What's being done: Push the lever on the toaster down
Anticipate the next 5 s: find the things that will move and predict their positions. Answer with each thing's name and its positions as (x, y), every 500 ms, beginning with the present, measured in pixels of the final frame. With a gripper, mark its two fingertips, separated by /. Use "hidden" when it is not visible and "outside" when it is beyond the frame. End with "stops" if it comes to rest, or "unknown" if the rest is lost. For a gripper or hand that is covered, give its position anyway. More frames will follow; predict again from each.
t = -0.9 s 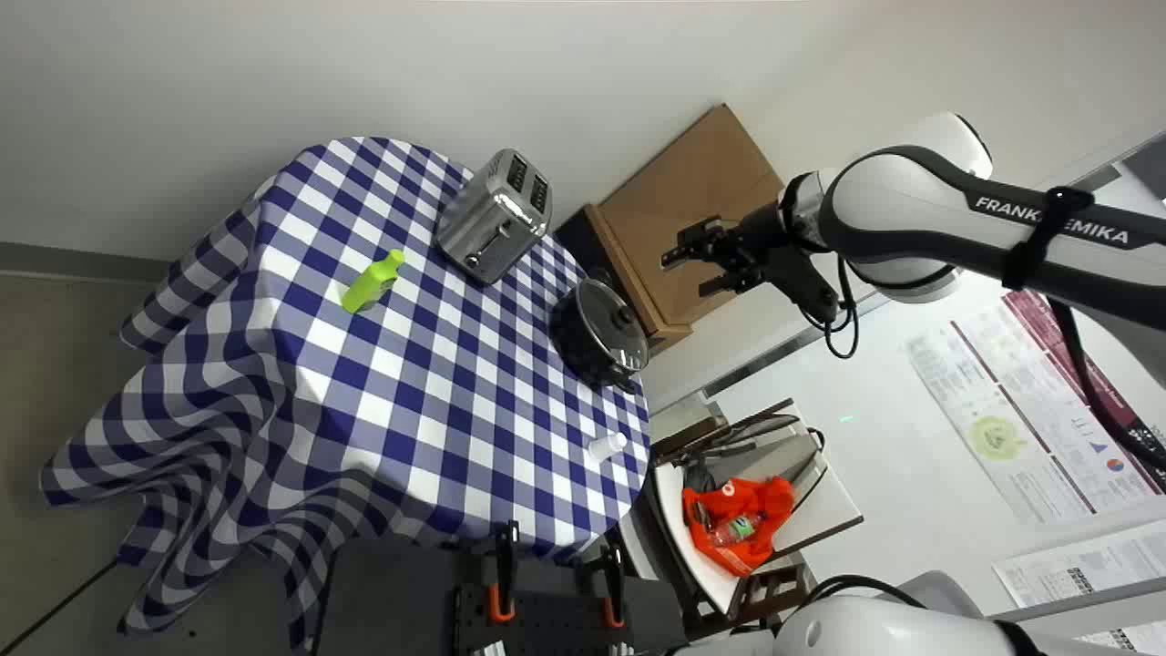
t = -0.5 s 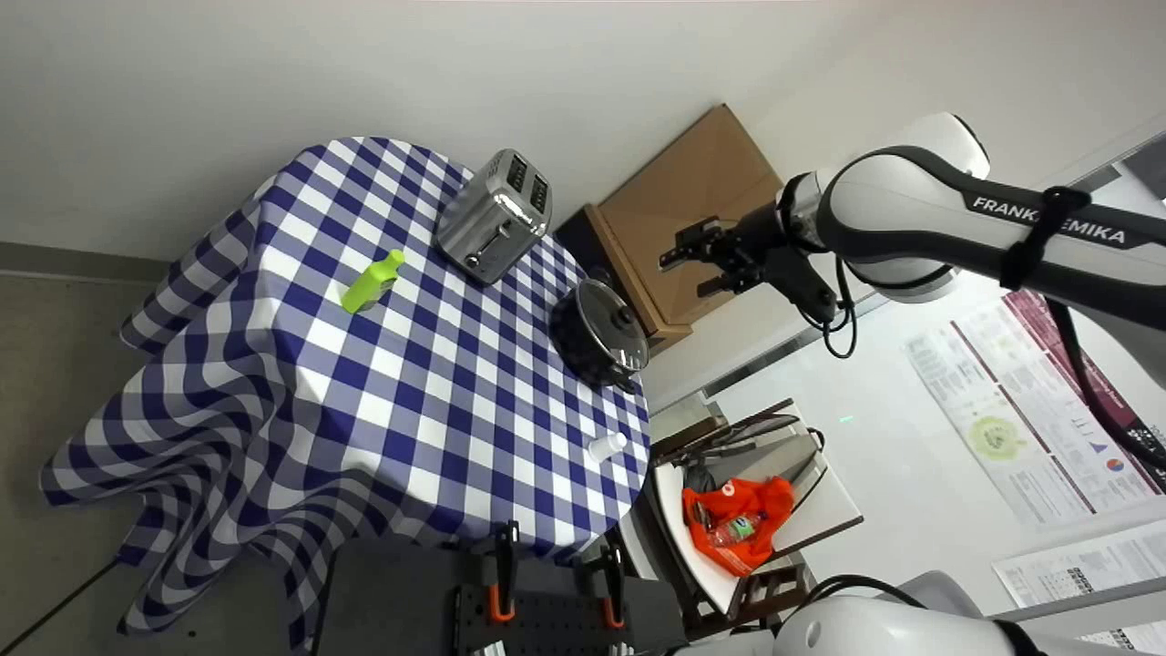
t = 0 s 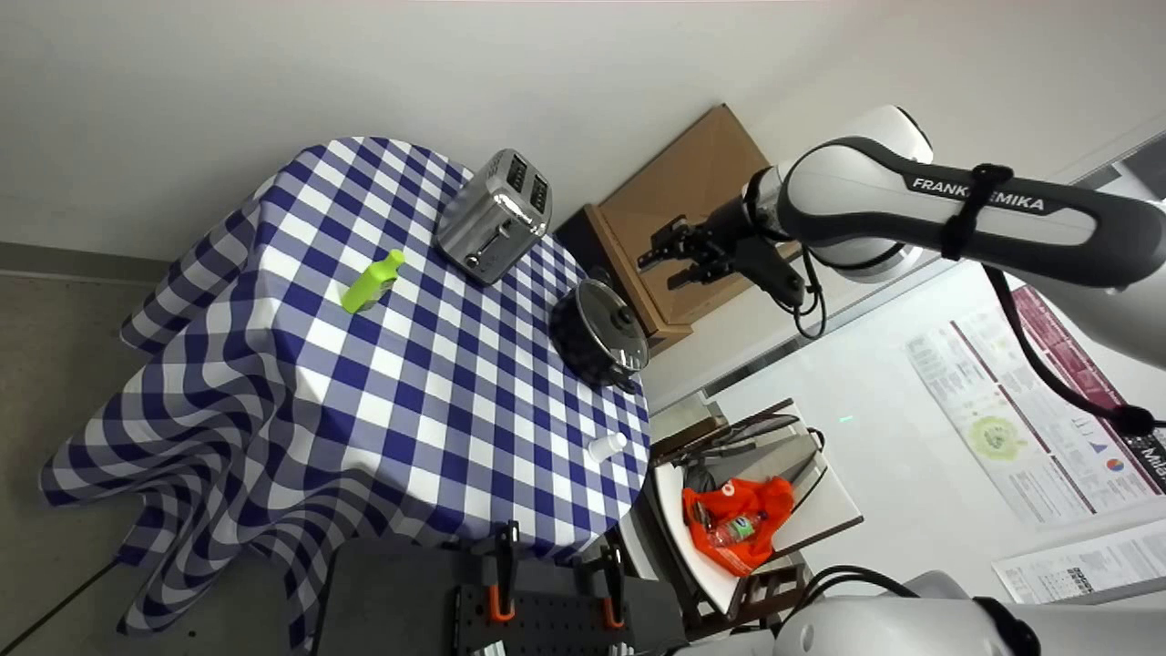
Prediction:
toaster lever: (503, 231) (503, 231) (503, 231) (503, 231) (503, 231) (501, 231) (496, 237) (482, 251) stops
gripper: (669, 283)/(640, 267) (602, 238)/(594, 236) (557, 213)/(557, 213) (520, 215)/(520, 215) (512, 221)/(512, 221) (504, 228)/(503, 228) (497, 240)/(497, 240) (488, 264)/(488, 264) (467, 291)/(466, 291) (498, 286)/(498, 286) (563, 314)/(562, 314)

